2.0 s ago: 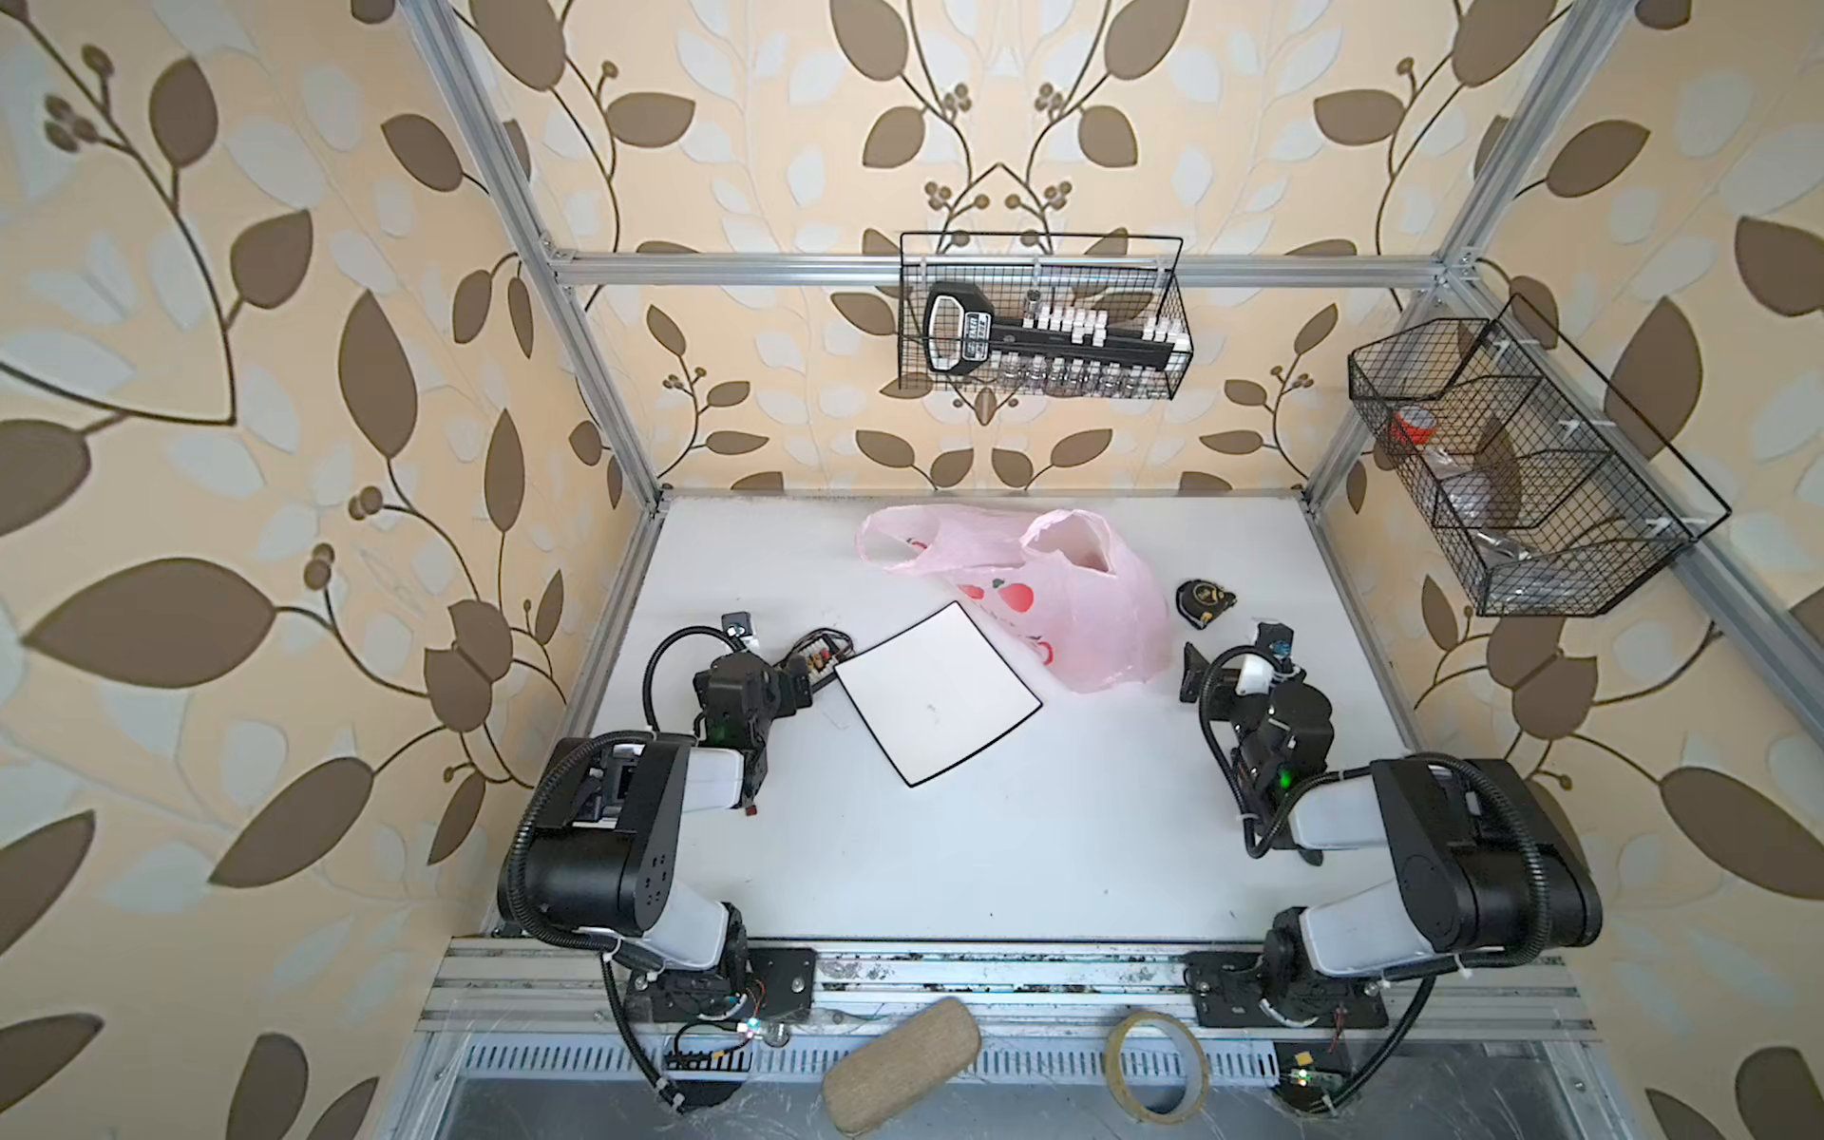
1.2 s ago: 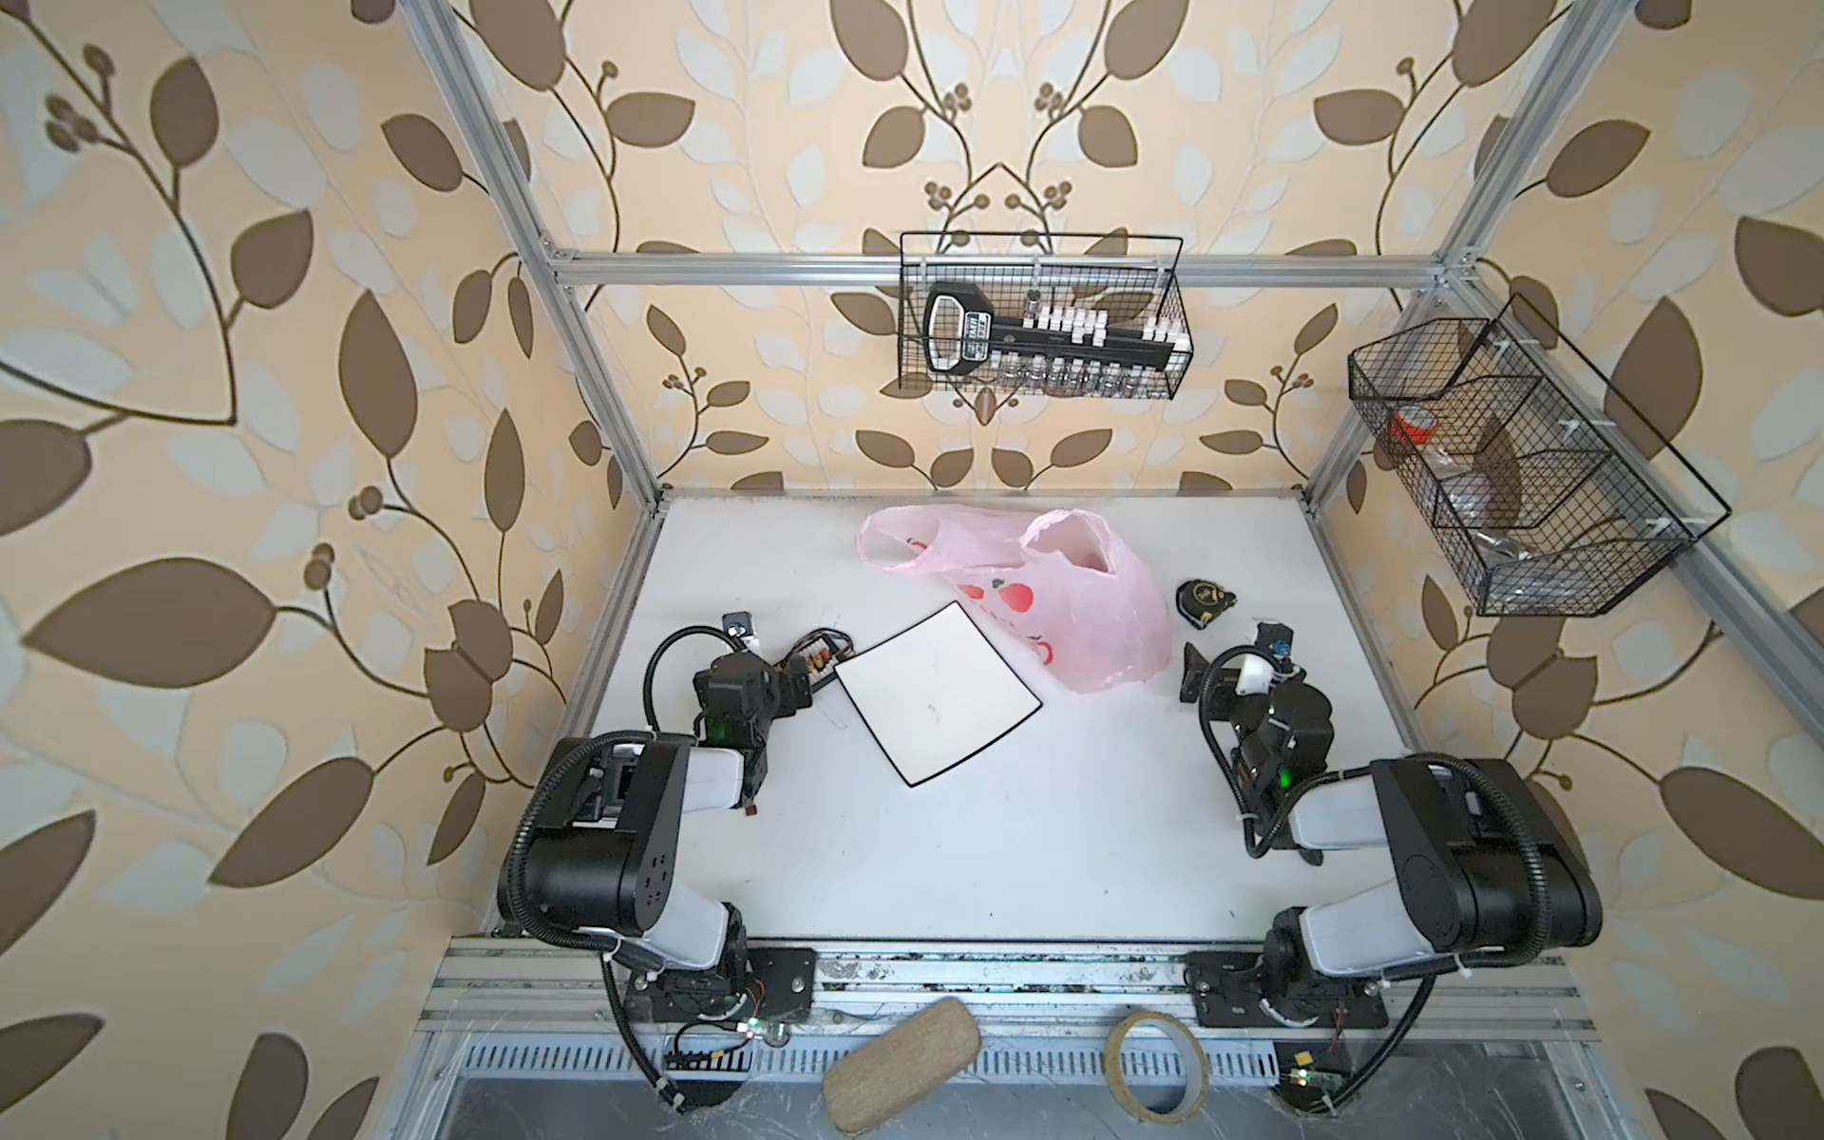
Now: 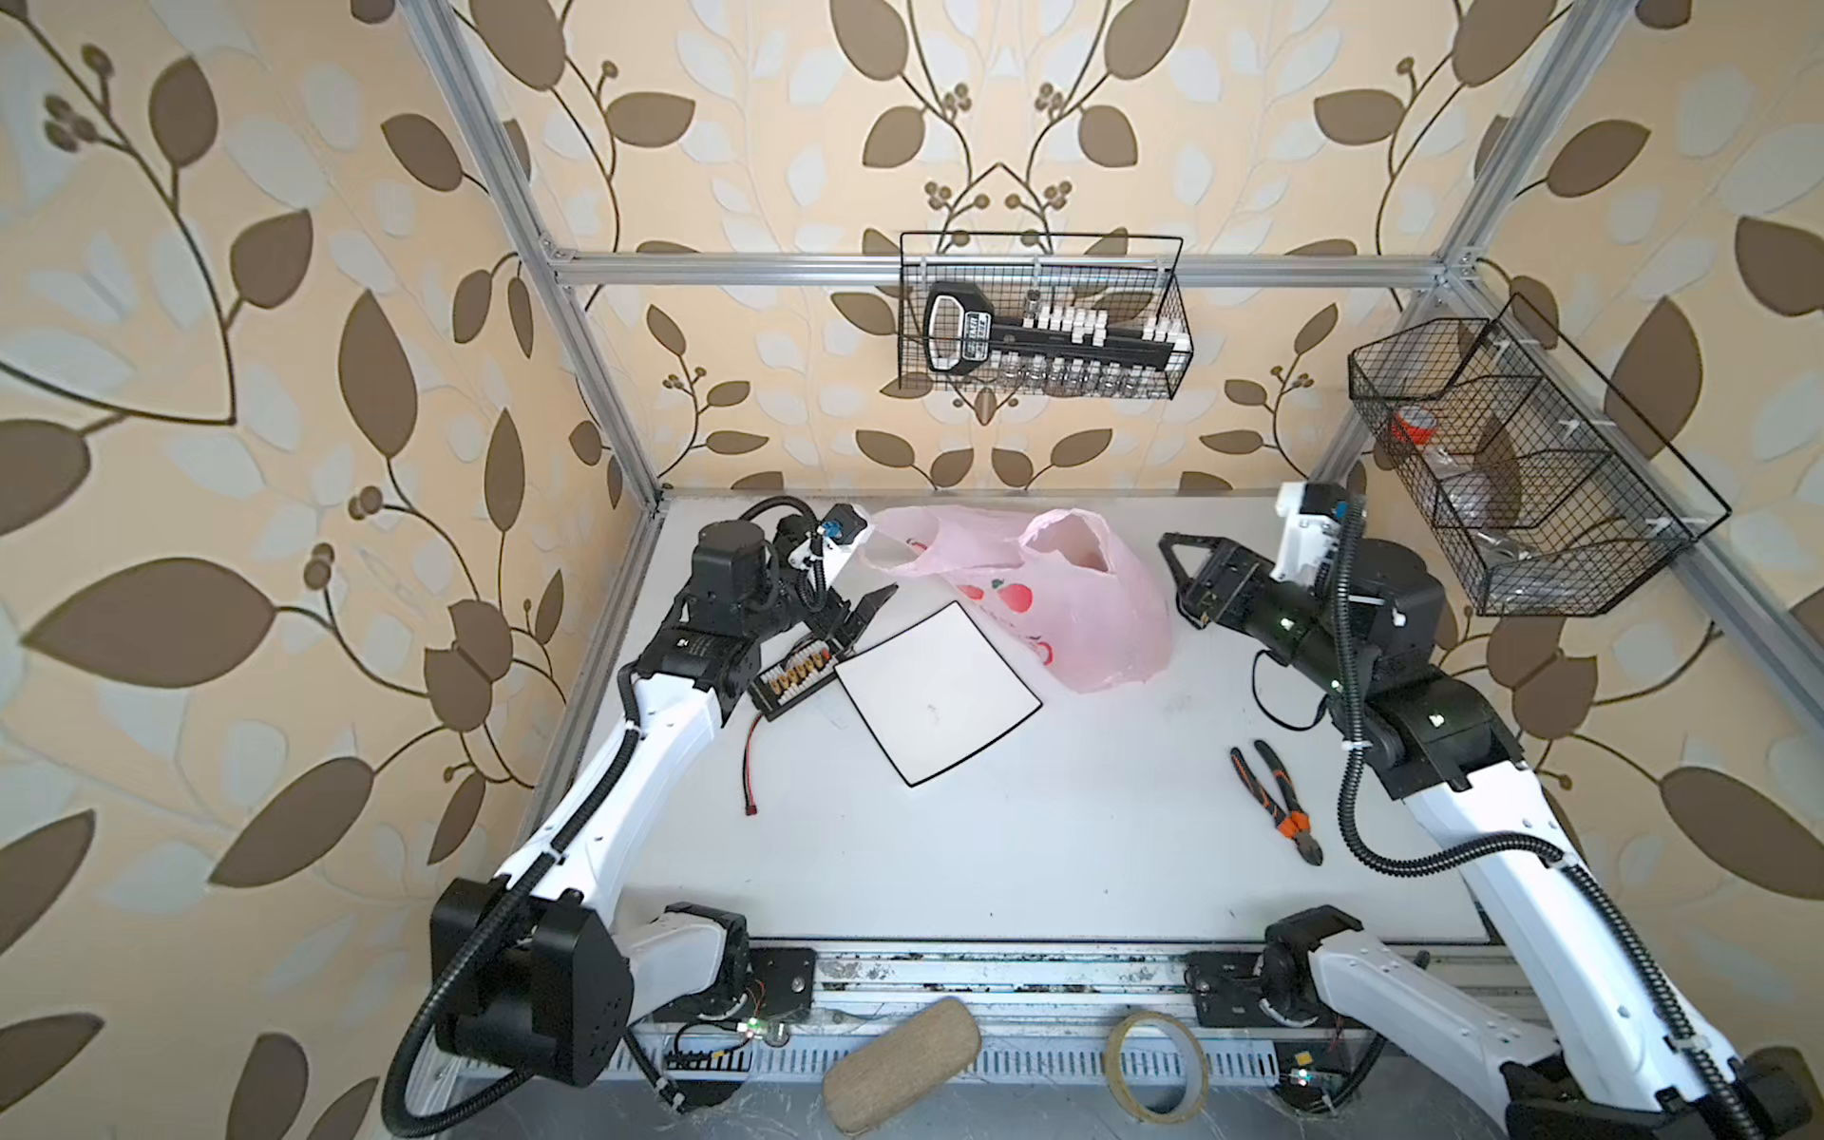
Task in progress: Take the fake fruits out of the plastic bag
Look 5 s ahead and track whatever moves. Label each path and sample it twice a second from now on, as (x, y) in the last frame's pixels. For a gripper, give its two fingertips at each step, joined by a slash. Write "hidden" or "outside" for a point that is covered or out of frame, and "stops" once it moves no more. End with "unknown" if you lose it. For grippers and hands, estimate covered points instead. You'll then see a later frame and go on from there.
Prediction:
pink plastic bag: (1046, 590) (1046, 590) (1046, 590) (1027, 593) (1002, 542) (1019, 544) (1036, 565) stops
robot's left gripper: (837, 530)/(890, 587) (882, 534)/(901, 589) (897, 564)/(897, 566) (893, 541)/(894, 543) (879, 429)/(881, 429) (952, 437)/(953, 437) (980, 516)/(980, 514) (982, 486)/(983, 485) (980, 484)/(981, 483) (979, 486)/(980, 484) (1014, 463)/(1015, 462)
robot's right gripper: (1163, 541)/(1205, 563) (1063, 560)/(1108, 576) (1037, 533)/(1082, 550) (1003, 497)/(1022, 506) (1080, 389)/(1081, 390) (1137, 492)/(1138, 492) (1153, 630)/(1205, 644) (1146, 467)/(1199, 482) (1041, 527)/(1109, 517) (1042, 542)/(1081, 530) (1111, 500)/(1112, 500)

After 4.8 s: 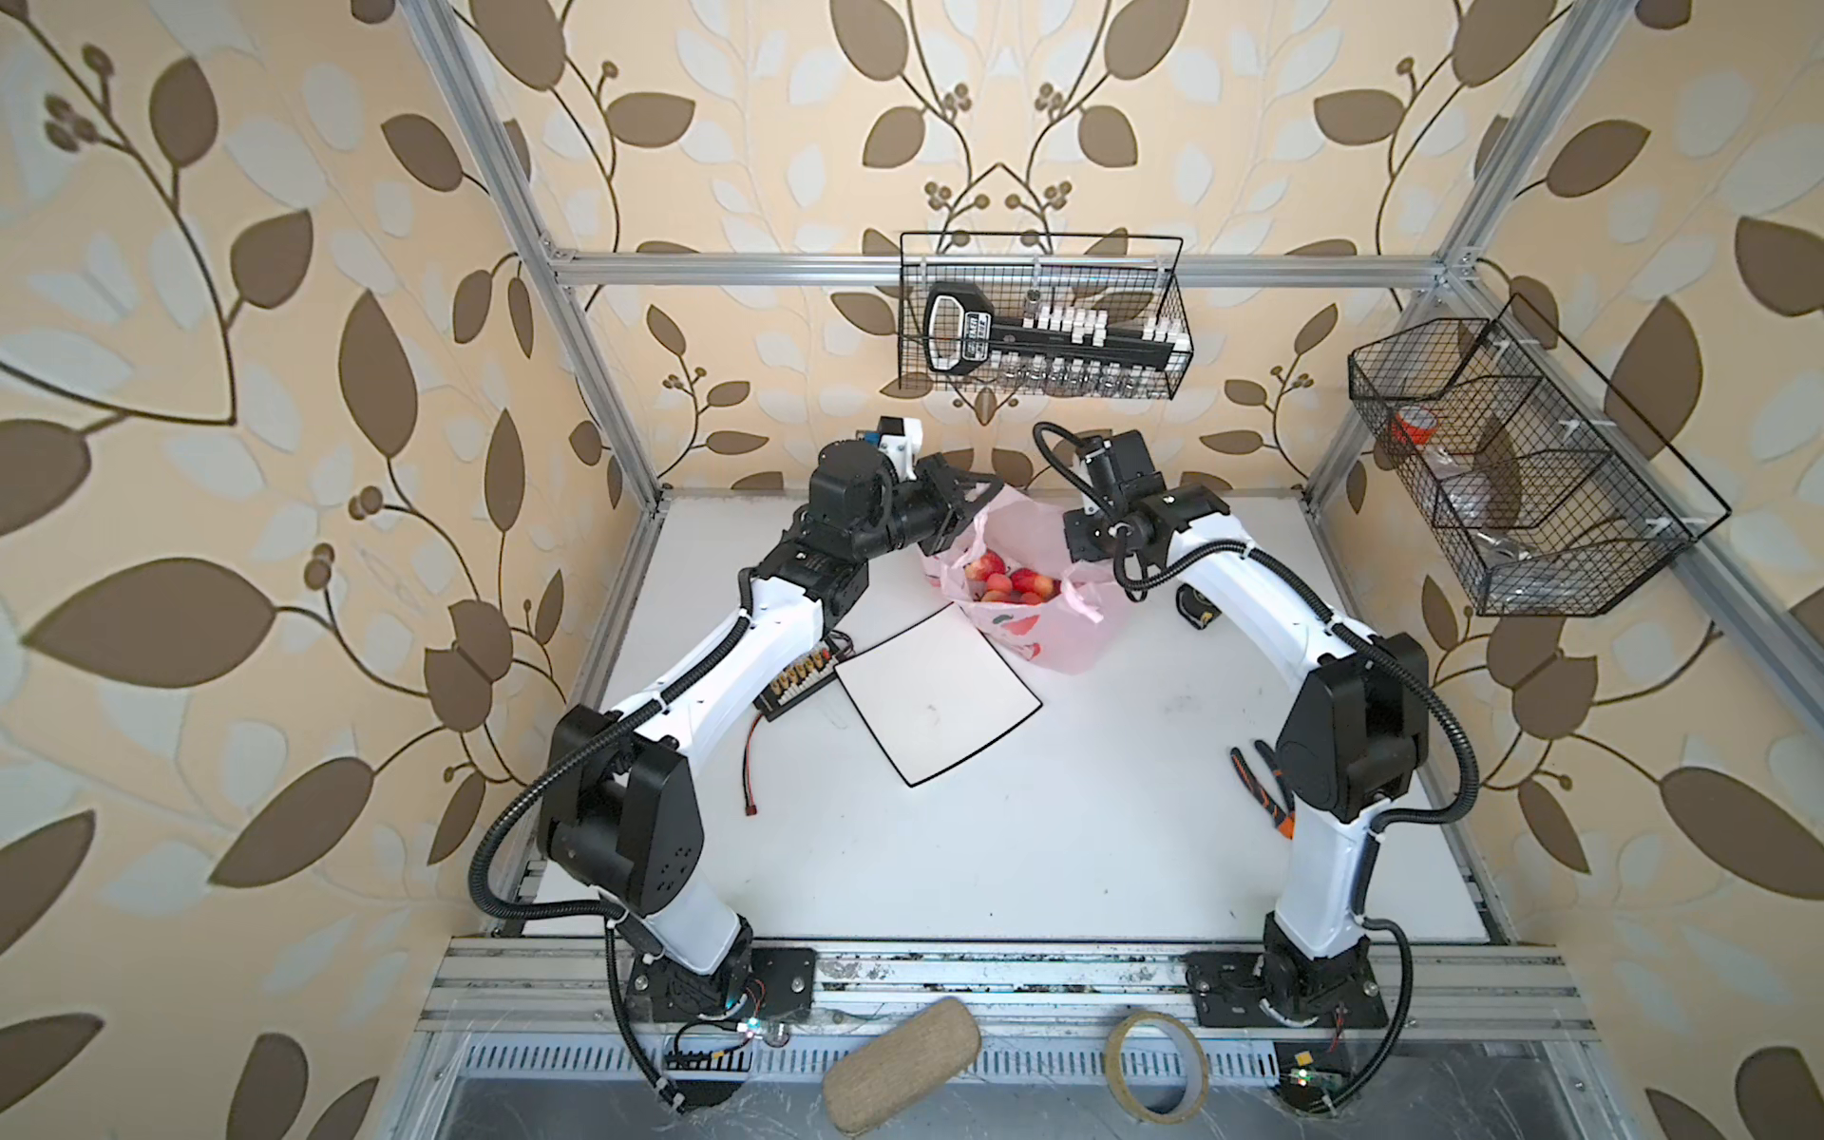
pink plastic bag: (1035, 579) (1046, 576) (1058, 573) (1063, 573) (1063, 573) (1066, 578) (1070, 585) (1070, 589) (1070, 597) stops
red fake strawberry with green stem: (1003, 596) (1026, 594) (1050, 593) (1054, 593) (1054, 593) (1048, 600) (1045, 606) (1044, 607) (1046, 607) hidden (1043, 610)
red-orange fake strawberry: (1046, 587) (1073, 587) (1100, 587) (1106, 587) (1106, 587) (1111, 594) (1121, 595) hidden hidden hidden hidden
red-yellow fake strawberry: (986, 567) (1012, 561) (1038, 554) (1043, 553) (1043, 553) (1040, 558) (1032, 563) stops
red fake strawberry: (1026, 581) (1055, 579) (1083, 576) (1089, 576) (1089, 576) (1087, 579) (1082, 581) hidden hidden hidden hidden
small red fake fruit: (998, 584) (1022, 580) (1047, 576) (1052, 576) (1052, 576) (1050, 581) stops
small orange-red fake fruit: (1029, 598) (1054, 597) (1078, 596) (1083, 596) (1083, 596) (1080, 601) (1077, 604) hidden hidden hidden hidden
robot's left gripper: (997, 480)/(998, 479) (1021, 456)/(1024, 449) (962, 528)/(995, 517) (964, 550)/(1006, 610) (944, 526)/(968, 594) (936, 535)/(942, 549) (968, 572)/(970, 573) stops
robot's right gripper: (1085, 534)/(1087, 534) (1117, 470)/(1119, 470) (1102, 528)/(1103, 528) (1098, 526)/(1099, 526) (1098, 525)/(1099, 525) (1104, 521)/(1105, 521) (1094, 557)/(1131, 552) (1062, 530)/(1094, 519) (1054, 592)/(1065, 589) (1061, 705)/(1074, 700) (1039, 663)/(1053, 645)

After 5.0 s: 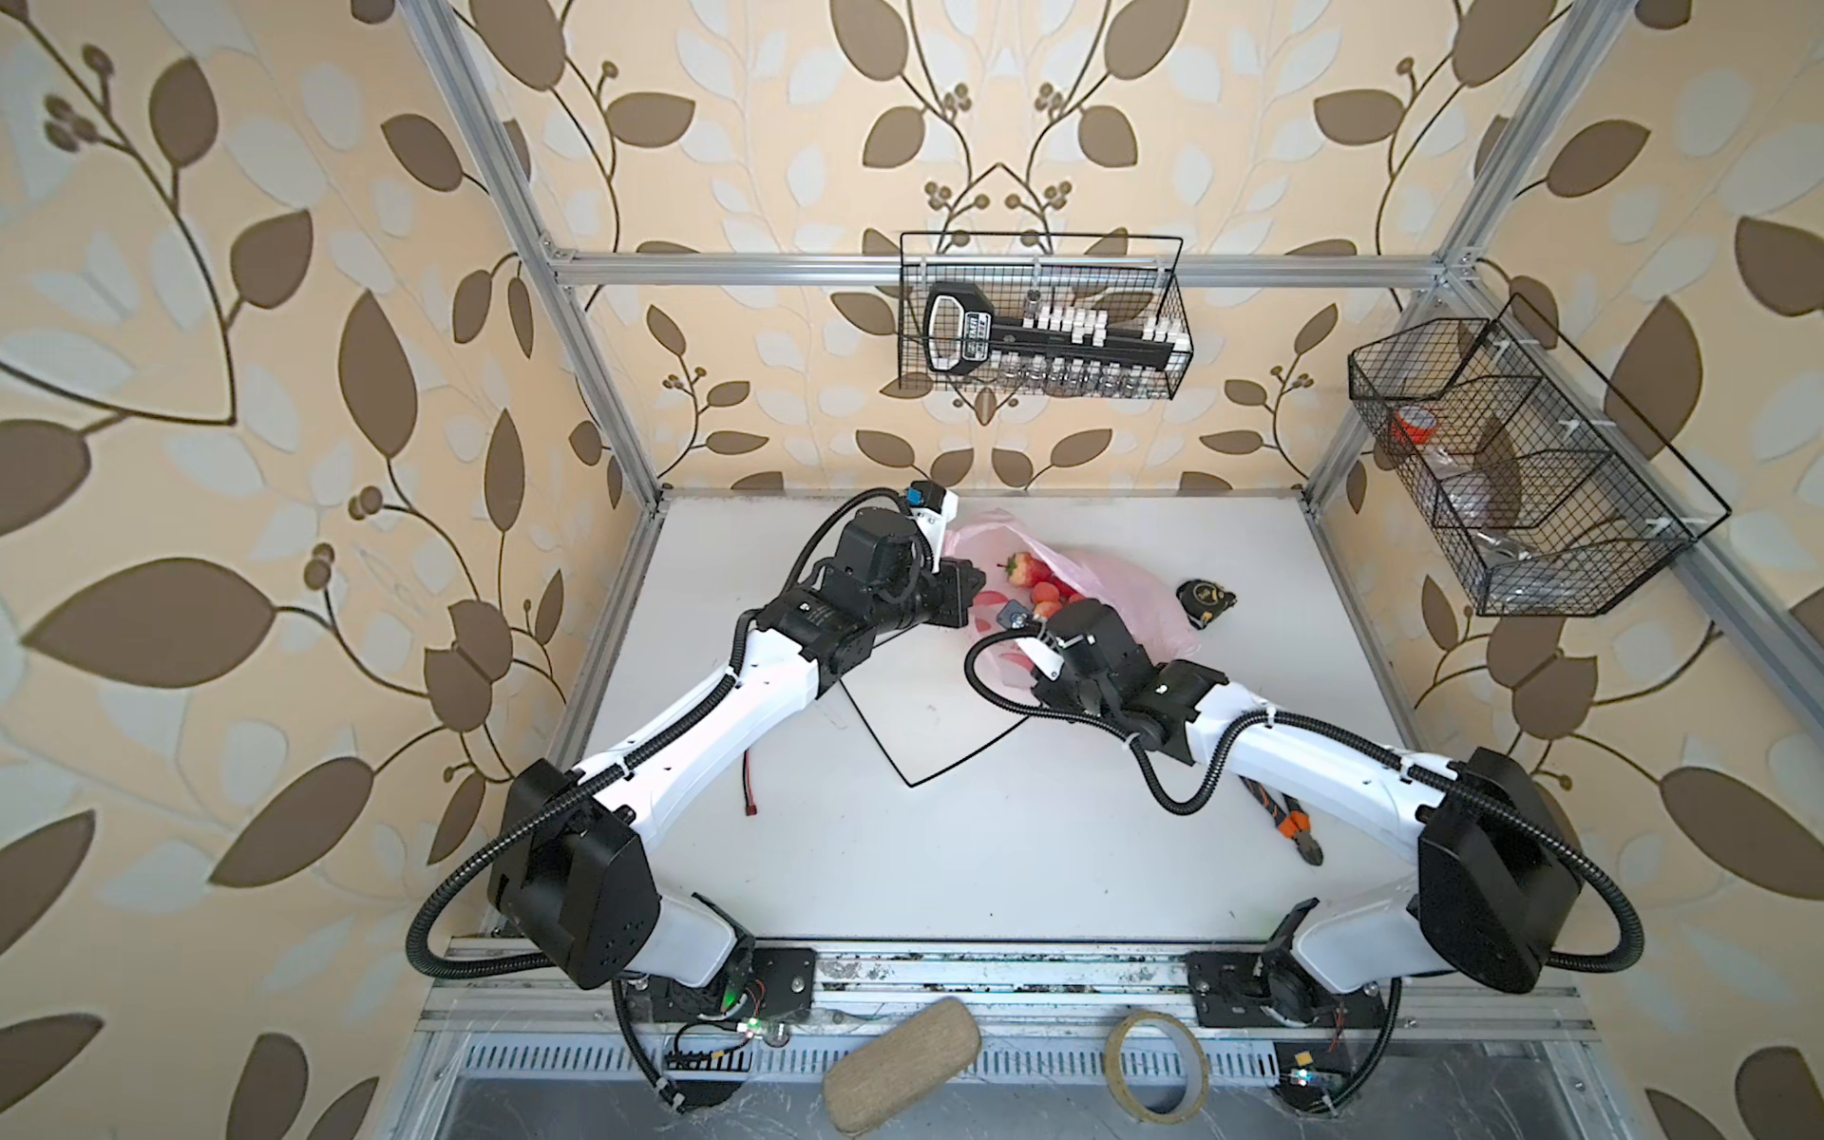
red fake strawberry with green stem: (1043, 610) hidden hidden hidden hidden hidden (1009, 635) (968, 720) (927, 718) stops
robot's right gripper: (1039, 663)/(1053, 645) (1029, 628)/(1040, 612) (1035, 617)/(1063, 595) (1029, 628)/(1058, 606) (1031, 630)/(1051, 615) (1026, 615)/(1047, 600) (1013, 642)/(1034, 623) (943, 755)/(957, 729) (910, 732)/(929, 714) (902, 743)/(932, 717) (933, 773)/(959, 733)

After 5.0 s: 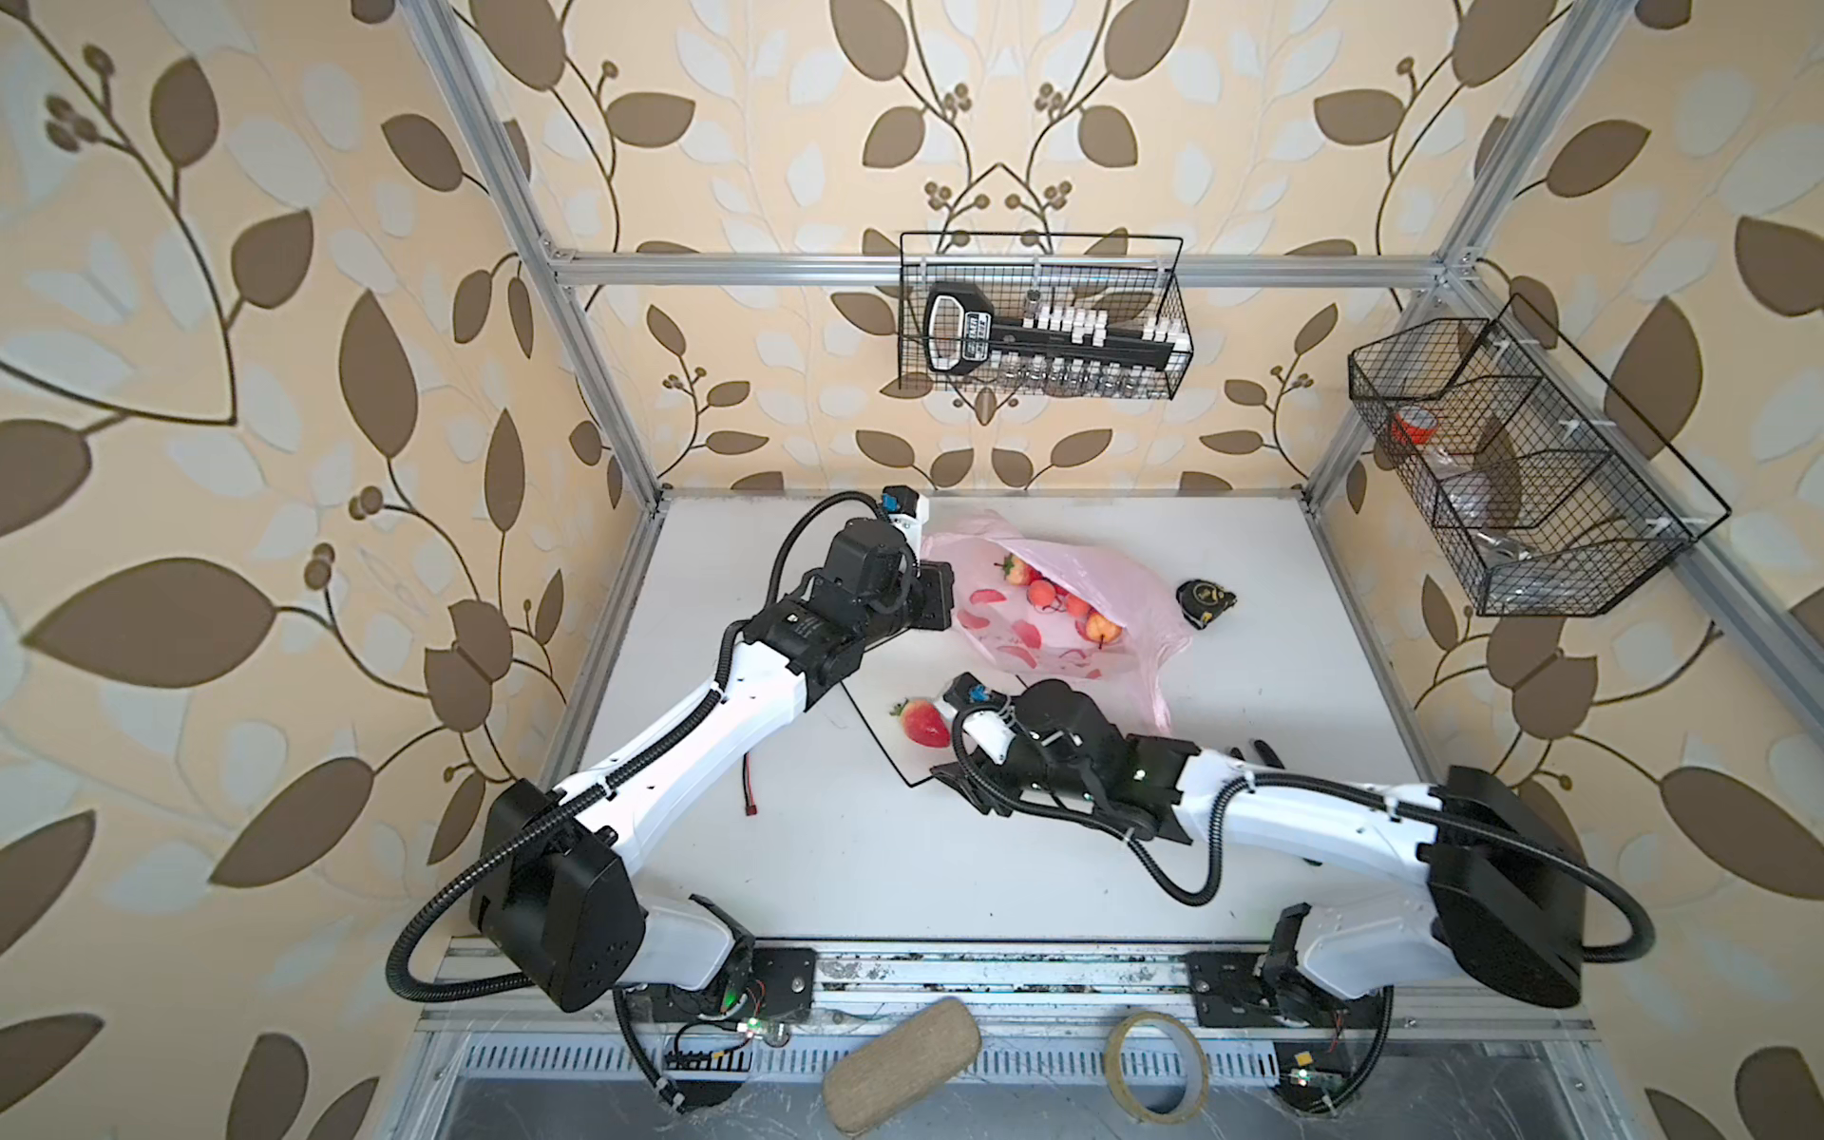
red-orange fake strawberry: (1097, 624) hidden hidden hidden hidden hidden hidden hidden (1089, 564) (1093, 579) (1077, 621)
robot's right gripper: (933, 773)/(959, 733) (997, 679)/(1028, 649) (1011, 634)/(1028, 607) (1037, 626)/(1046, 601) (1055, 612)/(1081, 588) (1091, 618)/(1129, 608) (1096, 605)/(1141, 615) (1099, 605)/(1146, 620) (1103, 603)/(1131, 612) (1097, 594)/(1123, 600) (1059, 624)/(1083, 626)

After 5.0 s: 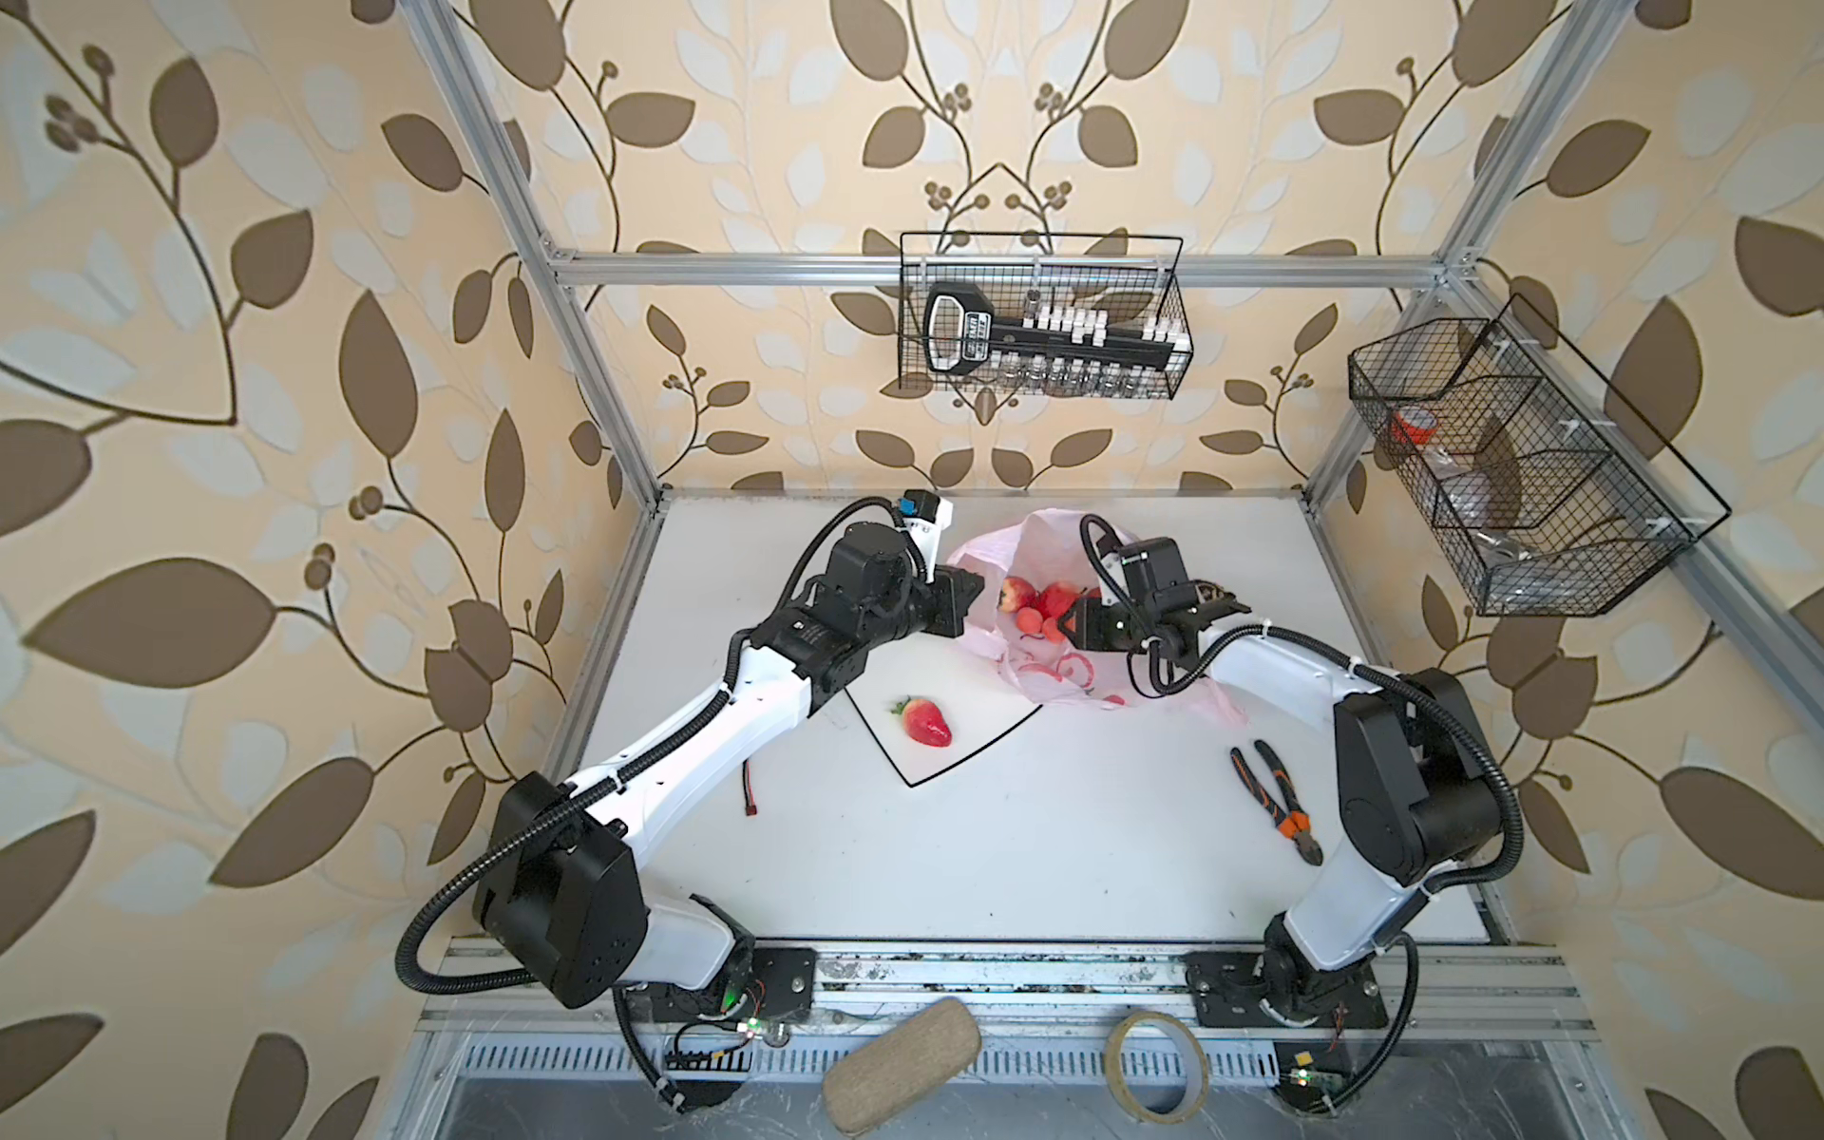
red-orange fake strawberry: (1077, 621) (1054, 647) (1050, 644) (1044, 643) (1035, 650) (1041, 647) (1044, 651) (1018, 693) (974, 737) stops
robot's right gripper: (1059, 624)/(1083, 626) (1052, 660)/(1091, 659) (1044, 636)/(1084, 631) (1028, 649)/(1066, 649) (1020, 654)/(1055, 654) (1032, 648)/(1061, 648) (1030, 642)/(1056, 640) (991, 725)/(1012, 706) (959, 741)/(985, 727) (963, 728)/(990, 720) (955, 725)/(996, 713)

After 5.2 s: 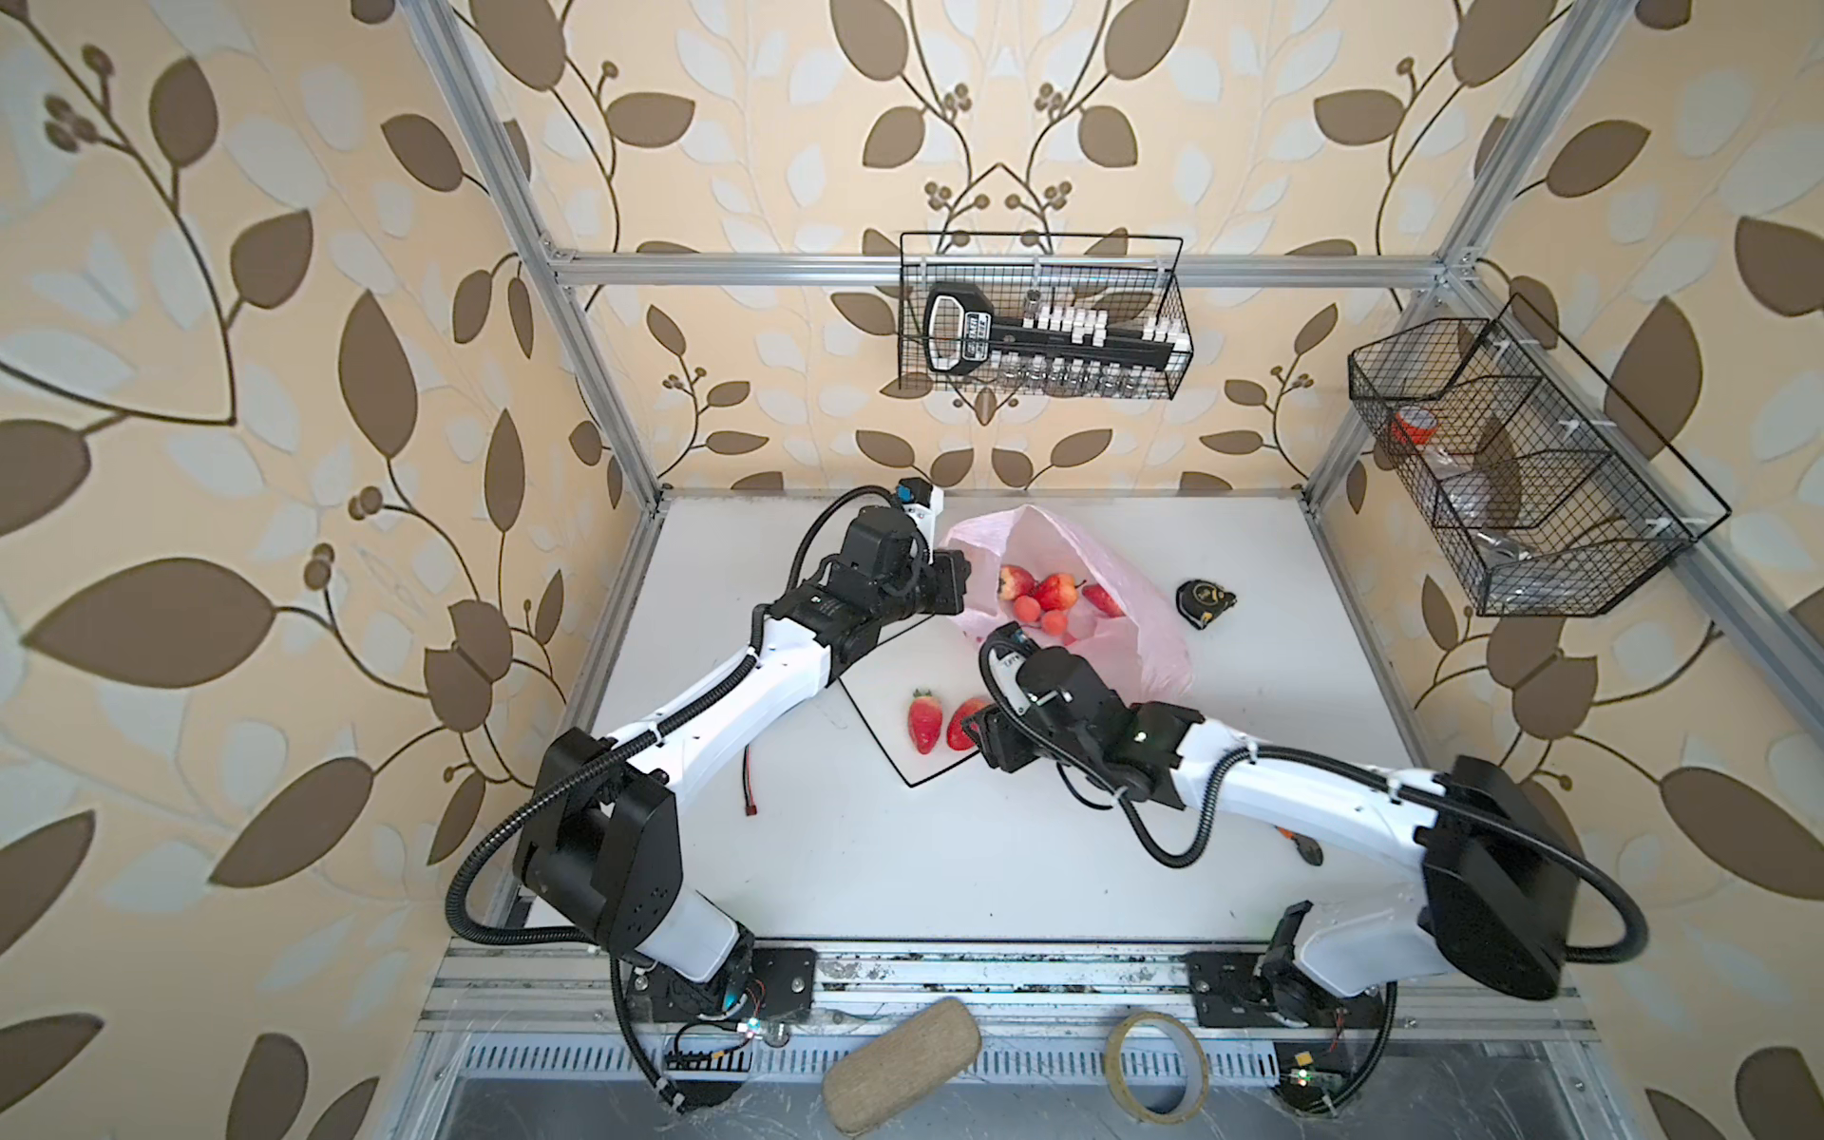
small orange-red fake fruit: (1054, 624) (1054, 624) hidden hidden hidden hidden hidden hidden (1035, 638) (1015, 647) hidden
robot's left gripper: (966, 567)/(968, 567) (966, 567)/(968, 567) (959, 572)/(961, 572) (964, 572)/(966, 573) (967, 574)/(969, 574) (967, 574)/(969, 574) (968, 573)/(969, 573) (966, 578)/(968, 578) (957, 546)/(959, 546) (952, 520)/(953, 520) (950, 531)/(952, 531)
robot's right gripper: (963, 726)/(1000, 708) (1019, 675)/(1040, 668) (1018, 627)/(1049, 632) (1030, 619)/(1065, 629) (1042, 614)/(1073, 625) (1046, 614)/(1069, 623) (1048, 616)/(1065, 622) (1056, 607)/(1073, 613) (1040, 618)/(1057, 622) (952, 670)/(970, 667) (948, 648)/(965, 648)

